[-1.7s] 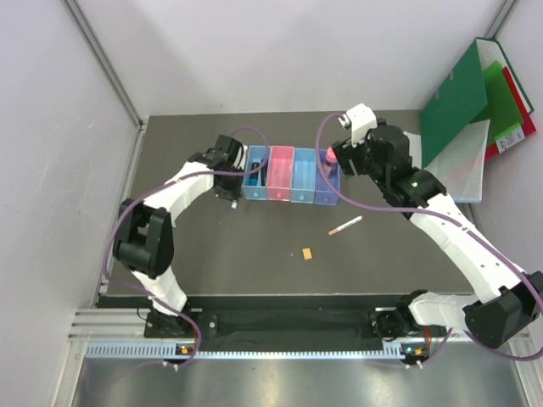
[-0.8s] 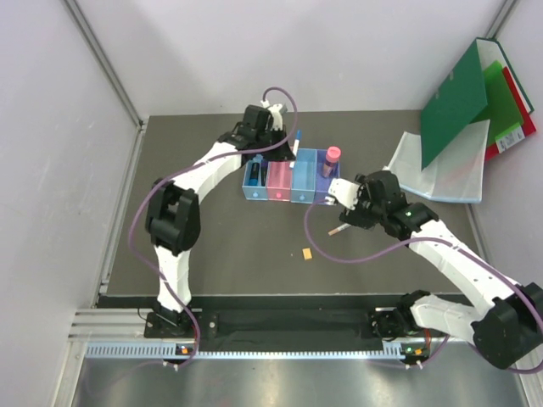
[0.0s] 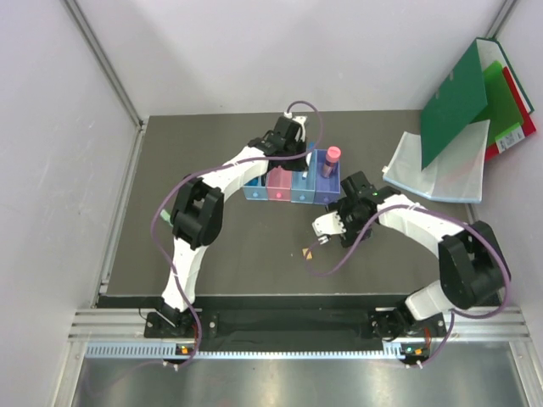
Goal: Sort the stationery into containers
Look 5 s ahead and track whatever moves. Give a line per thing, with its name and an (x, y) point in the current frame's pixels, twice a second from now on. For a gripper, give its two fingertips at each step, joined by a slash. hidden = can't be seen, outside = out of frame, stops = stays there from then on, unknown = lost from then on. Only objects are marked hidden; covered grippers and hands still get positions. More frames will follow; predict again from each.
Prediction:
white marker with blue cap: (307, 161) (309, 169) hidden (311, 176) stops
white marker with orange cap: hidden (345, 226) (345, 226) hidden hidden hidden (308, 170) (302, 169) (303, 161) (304, 165) (299, 176)
robot's left gripper: (306, 169)/(306, 169) (309, 176)/(309, 176) (306, 177)/(313, 177) (297, 162)/(305, 162) (254, 128)/(262, 128) (216, 140)/(221, 140) (198, 161)/(201, 162) (194, 176)/(195, 176) (194, 175)/(194, 175) (190, 175)/(196, 177) (185, 186)/(201, 190)
robot's right gripper: (357, 233)/(347, 210) (351, 229)/(337, 208) (347, 225)/(336, 210) (348, 228)/(343, 223) (347, 227)/(346, 226) (338, 218)/(337, 217) (318, 181)/(318, 180) (298, 170)/(298, 170) (303, 162)/(304, 162) (303, 166)/(303, 166) (296, 170)/(306, 168)

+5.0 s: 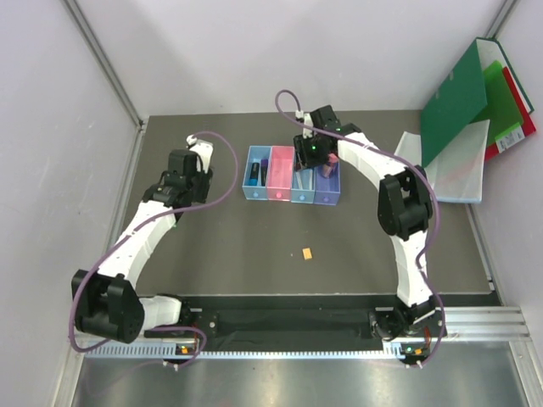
small green highlighter: hidden hidden (167, 218) (167, 218) (168, 218) (168, 218) (167, 217) (166, 208) (169, 190) hidden hidden
robot's left gripper: (185, 186)/(201, 190) (171, 206)/(187, 207) (167, 227)/(180, 224) (161, 229)/(178, 225) (164, 226)/(178, 221) (168, 224)/(175, 221) (165, 222)/(171, 220) (164, 214)/(170, 213) (167, 195)/(173, 194) (172, 174)/(179, 174) (178, 162)/(185, 162)
robot's right gripper: (296, 170)/(306, 168) (298, 172)/(308, 165) (313, 192)/(321, 180) (310, 202)/(317, 189) (309, 203)/(316, 190) (310, 220)/(315, 206) (311, 239)/(314, 225) (307, 253)/(312, 230) (312, 263)/(314, 240) (312, 263)/(310, 243) (309, 256)/(308, 249)

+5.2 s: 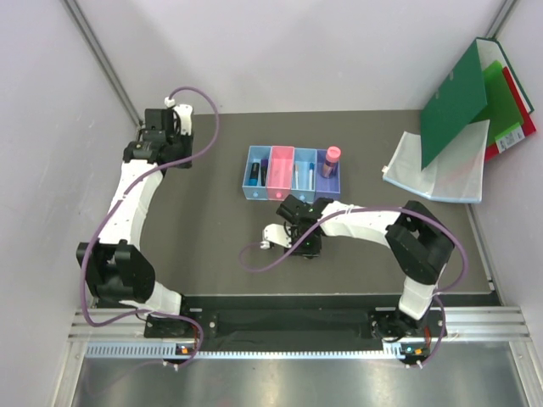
robot's left gripper: (183, 159)/(190, 160) (215, 161)/(221, 164) (264, 152)/(269, 155) (278, 171)/(283, 173) (279, 172)/(286, 176) (273, 161)/(284, 166) (225, 148)/(238, 151) (214, 157)/(227, 160) (197, 155)/(214, 158) (191, 158)/(208, 160) (188, 156)/(205, 159)
robot's right gripper: (310, 255)/(309, 248) (310, 223)/(311, 215) (325, 197)/(328, 190) (334, 182)/(338, 175) (333, 178)/(337, 171) (330, 173)/(335, 166) (311, 169)/(315, 162) (281, 167)/(284, 161) (278, 175)/(281, 167) (275, 178)/(282, 161) (276, 185)/(284, 168)

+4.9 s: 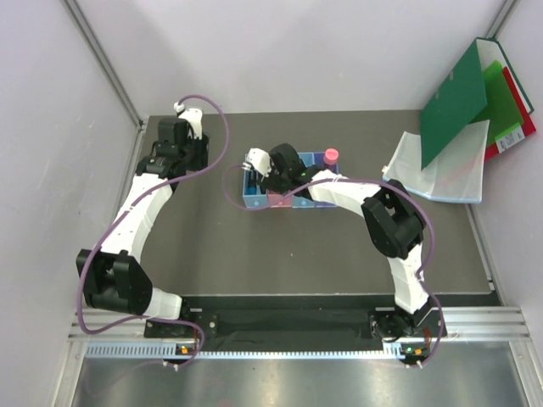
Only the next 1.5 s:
robot's left gripper: (188, 156)/(205, 159) (186, 161)/(207, 164) (177, 156)/(207, 162) (178, 183)/(207, 196)
robot's right gripper: (276, 184)/(284, 167) (274, 181)/(285, 159) (295, 138)/(322, 112) (358, 180)/(392, 158)

